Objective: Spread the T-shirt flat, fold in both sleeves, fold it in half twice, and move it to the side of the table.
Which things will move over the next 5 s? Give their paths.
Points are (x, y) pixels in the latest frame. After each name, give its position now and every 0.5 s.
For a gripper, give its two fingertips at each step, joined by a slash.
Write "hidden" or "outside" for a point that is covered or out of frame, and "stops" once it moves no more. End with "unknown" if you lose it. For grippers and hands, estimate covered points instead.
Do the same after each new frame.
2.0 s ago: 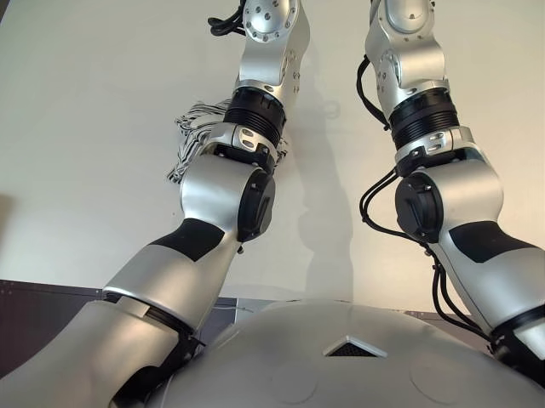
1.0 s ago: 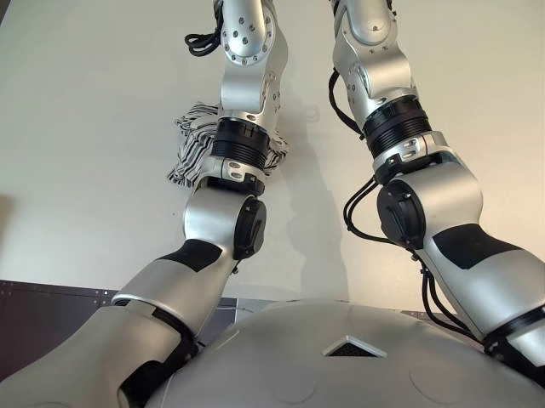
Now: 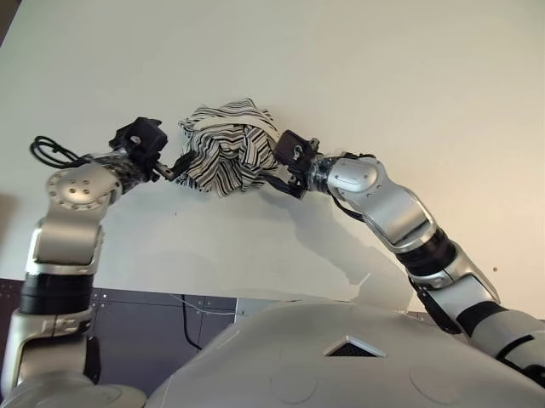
black and white striped T-shirt: (230, 146) (254, 154) (279, 161) (294, 176) (302, 186) (305, 190) (305, 190) (308, 174) (314, 137) (321, 100) (326, 101)
left gripper: (162, 122)/(195, 153) (191, 145)/(218, 179) (221, 169)/(241, 205) (230, 181)/(249, 214) (227, 146)/(250, 170) (227, 138)/(247, 155) (240, 151)/(250, 157) (242, 151)/(248, 154) outside outside outside
right gripper: (271, 146)/(260, 174) (309, 133)/(297, 159) (348, 121)/(334, 145) (378, 122)/(364, 149) (404, 124)/(386, 148) (407, 135)/(390, 152) (392, 149)/(383, 156) (387, 146)/(381, 150) outside outside outside

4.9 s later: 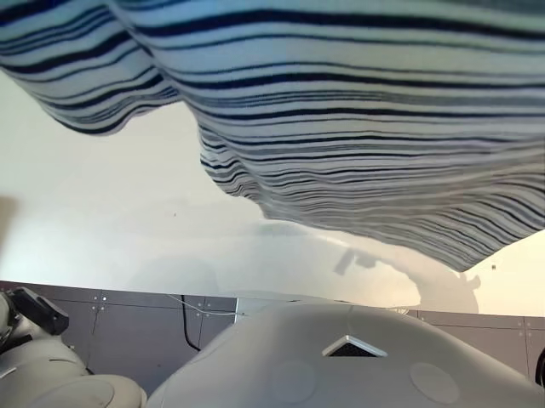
black and white striped T-shirt: (328, 94) (318, 131) (315, 167) (316, 184) (314, 193) (314, 189) (318, 187) stops
left gripper: outside (208, 37)/(213, 36) (158, 56)/(186, 59) (210, 169)/(225, 180) (232, 211)/(242, 229) (191, 153)/(207, 168) (155, 123)/(175, 129) (177, 119)/(188, 125) (203, 113)/(205, 131) (211, 119)/(209, 129) (227, 91)/(227, 98)
right gripper: outside (448, 23)/(441, 26) (432, 36)/(403, 45) (426, 141)/(408, 159) (424, 175)/(414, 188) (427, 93)/(412, 101) (425, 51)/(400, 66) (422, 70)/(395, 78) (419, 72)/(393, 79) (417, 78)/(393, 85) (417, 82)/(393, 90)

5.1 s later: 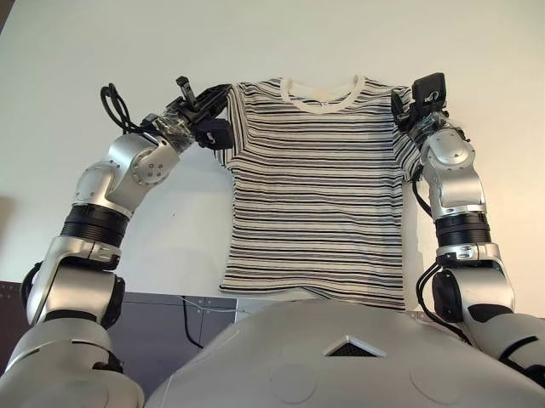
left gripper: (231, 84)/(232, 90) (266, 89)/(275, 109) (221, 99)/(239, 115) (156, 110)/(183, 117) (159, 114)/(186, 121) (162, 118)/(189, 125) (165, 124)/(192, 131) (168, 131)/(194, 138) (170, 139)/(196, 146) (193, 154)/(216, 163) (221, 185)/(236, 203)
right gripper: (416, 83)/(393, 91) (415, 88)/(391, 95) (425, 96)/(410, 109) (438, 105)/(434, 126) (434, 112)/(433, 129) (430, 120)/(432, 132) (430, 118)/(431, 128) (435, 101)/(431, 115) (439, 85)/(430, 102) (416, 109)/(407, 127) (387, 187)/(383, 202)

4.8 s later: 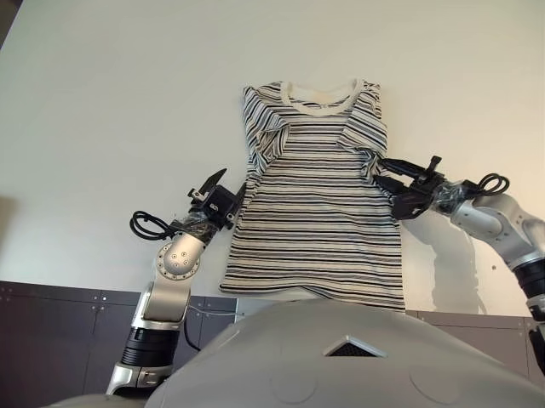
black and white striped T-shirt: (316, 196) (316, 197) (317, 197) (318, 197) (318, 197) (317, 197) (321, 197) (323, 207) (318, 165) (317, 149) (321, 147)
left gripper: (227, 168)/(246, 182) (214, 211)/(222, 236) (236, 250)/(233, 280) (254, 274)/(247, 292) (254, 283)/(248, 288) (249, 272)/(244, 278) (256, 280)/(252, 287) (250, 288)/(247, 297) (232, 142)/(236, 148) (217, 88)/(227, 93) (180, 79)/(192, 79)
right gripper: (378, 161)/(373, 177) (401, 225)/(399, 239) (406, 266)/(409, 281) (405, 271)/(409, 286) (404, 292)/(409, 306) (387, 286)/(393, 293) (395, 266)/(402, 274) (422, 258)/(427, 270) (400, 130)/(396, 137) (401, 69)/(386, 77) (386, 79)/(376, 93)

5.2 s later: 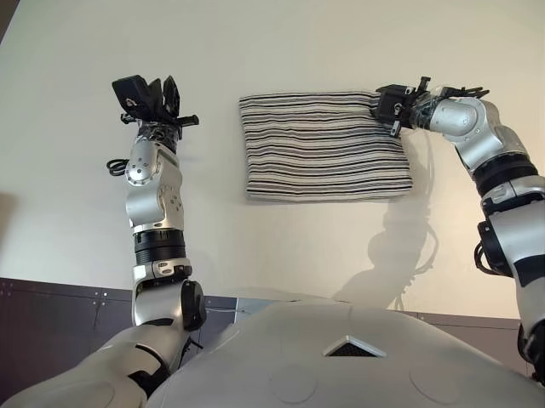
black and white striped T-shirt: (324, 147) (330, 183) (326, 187) (326, 187) (326, 187) (326, 195) (314, 229) (300, 199) (285, 170) (285, 169) (272, 163)
left gripper: (159, 78)/(171, 76) (167, 155)/(178, 152) (215, 171)/(224, 183) (256, 207)/(258, 225) (275, 227)/(272, 241) (271, 242)/(267, 250) (261, 289)/(259, 296) (246, 234)/(248, 240) (230, 178)/(236, 184) (189, 176)/(195, 171) (258, 164)/(267, 173)
right gripper: (373, 96)/(370, 113) (366, 217)/(368, 237) (375, 182)/(374, 208) (373, 205)/(379, 229) (371, 222)/(380, 236) (371, 236)/(380, 243) (374, 241)/(379, 251) (348, 177)/(346, 191) (322, 113)/(312, 131) (341, 105)/(327, 126) (331, 116)/(319, 136)

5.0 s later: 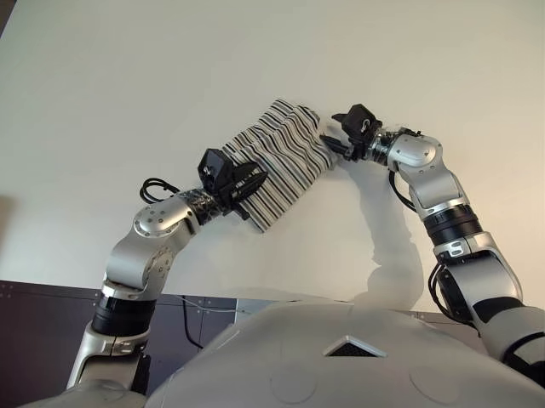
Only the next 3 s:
black and white striped T-shirt: (272, 163) (272, 176) (270, 182) (369, 158) (522, 125) (529, 127) (535, 129)
left gripper: (258, 164)/(267, 173) (259, 173)/(268, 182) (255, 150)/(264, 160) (166, 66)/(175, 62) (161, 58)/(170, 51) (187, 26)/(209, 23) (209, 0)/(240, 0)
right gripper: (331, 116)/(319, 136) (294, 150)/(286, 172) (275, 161)/(268, 183) (369, 143)/(356, 159) (500, 93)/(477, 100) (446, 41)/(417, 45) (404, 0)/(369, 0)

